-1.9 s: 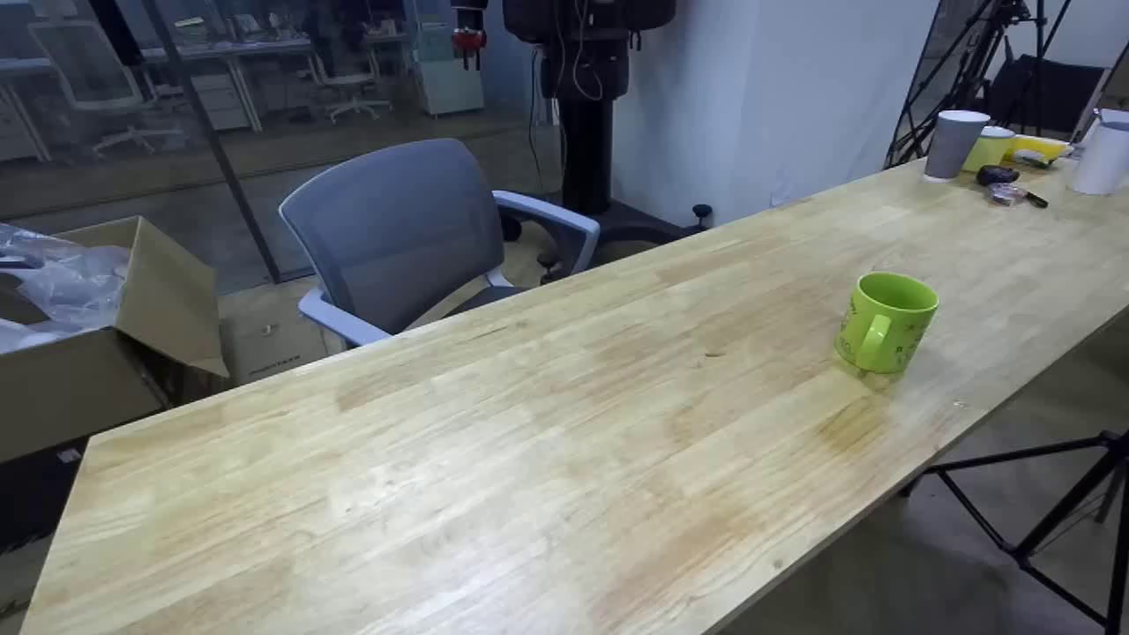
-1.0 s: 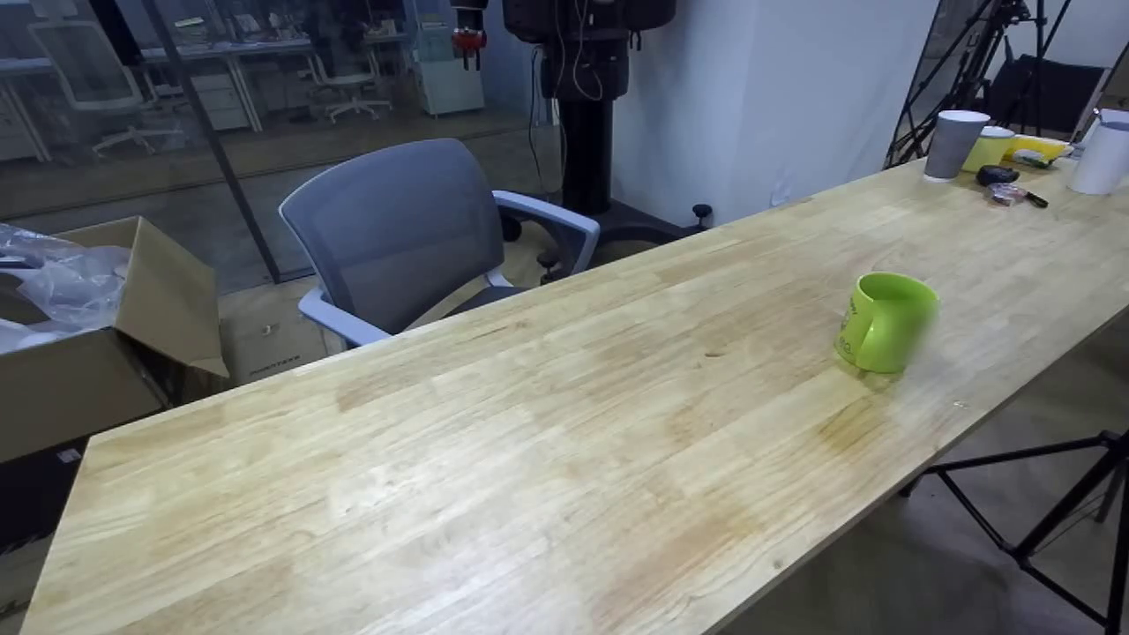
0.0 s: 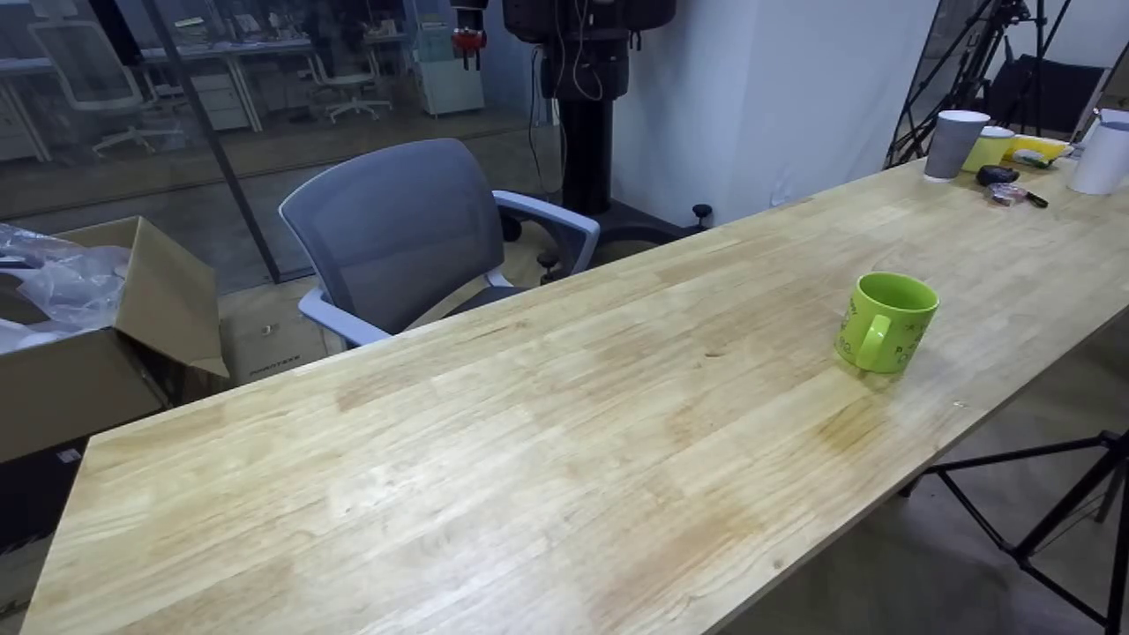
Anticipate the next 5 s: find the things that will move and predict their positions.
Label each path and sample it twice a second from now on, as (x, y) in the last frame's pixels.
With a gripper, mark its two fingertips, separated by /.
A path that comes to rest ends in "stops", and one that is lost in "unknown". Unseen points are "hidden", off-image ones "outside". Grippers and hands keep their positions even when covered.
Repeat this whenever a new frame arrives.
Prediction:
gripper: outside outside outside outside/(1120, 173) (1059, 120)/(1003, 122) (1035, 138)/(979, 143) (1040, 168)/(984, 174) (1039, 167)/(983, 173) (1017, 178)/(963, 186) (984, 221)/(931, 233) (982, 240)/(928, 254)

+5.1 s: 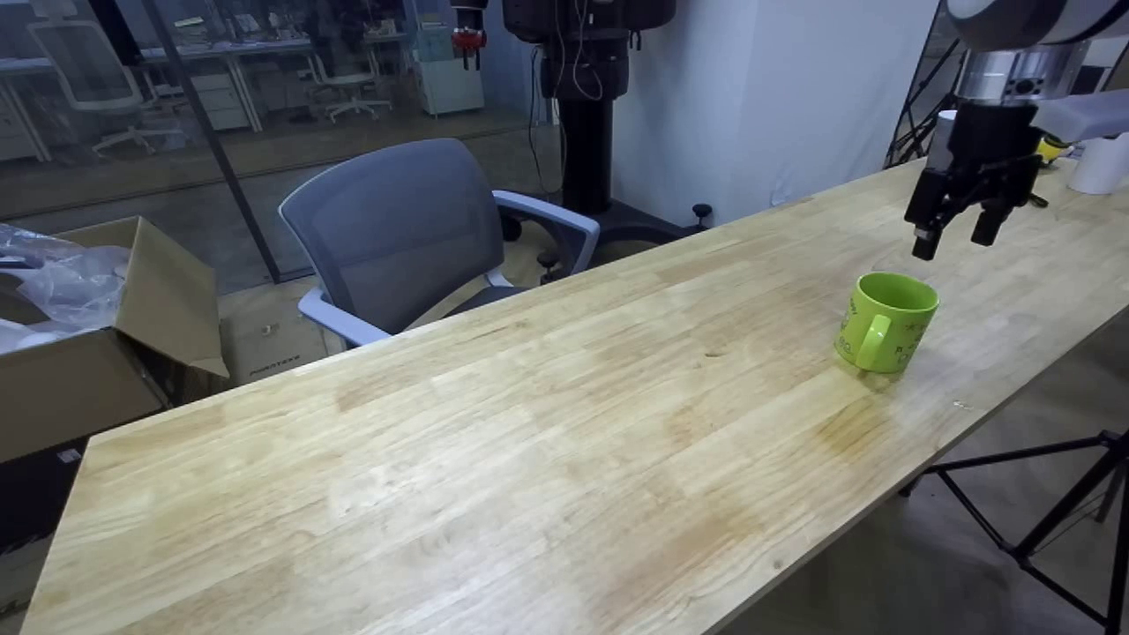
green patterned mug: (886, 323) (886, 323) (887, 323) (889, 323) (909, 324) (920, 326) (914, 314) (894, 292) (872, 282) (844, 292) (815, 310)
gripper: (980, 242)/(926, 257) (974, 257)/(921, 273) (975, 276)/(923, 294) (975, 286)/(925, 304) (964, 306)/(938, 315) (958, 317)/(952, 319) (940, 305)/(935, 307) (919, 279)/(914, 281) (904, 274)/(899, 276) (873, 283)/(868, 285) (839, 299)/(834, 301)

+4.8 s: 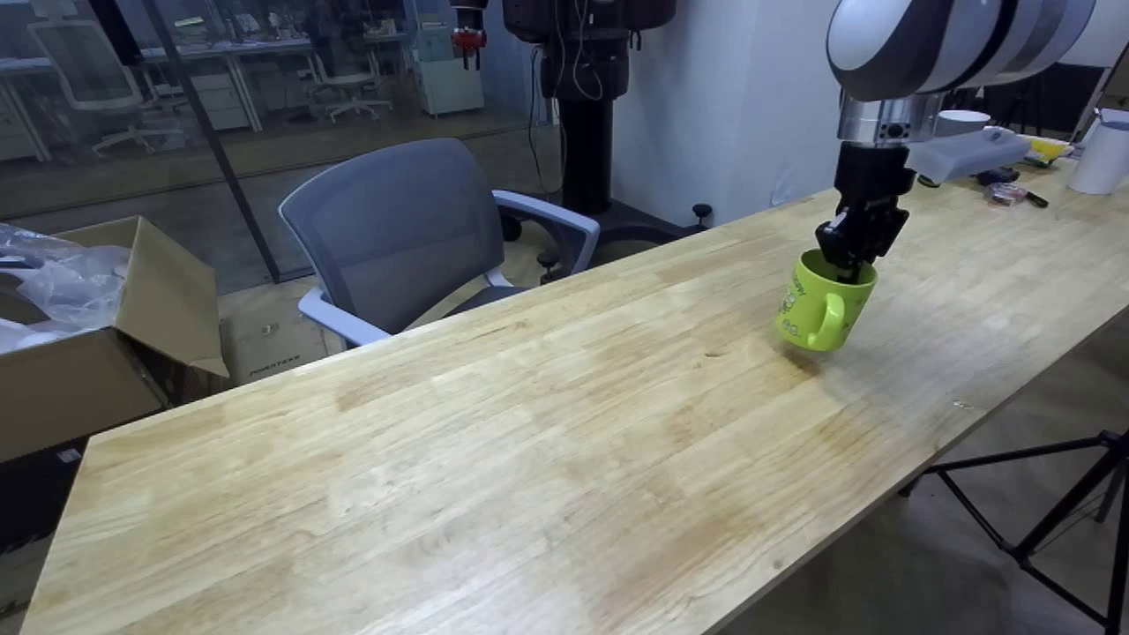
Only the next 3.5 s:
green patterned mug: (824, 300) (801, 326) stops
gripper: (852, 291)/(847, 293) (827, 315)/(823, 318) (823, 322)/(818, 325) (829, 316)/(818, 323) (851, 302)/(817, 323) (844, 280)/(801, 306) (841, 227)/(796, 251) (849, 191)/(802, 212)

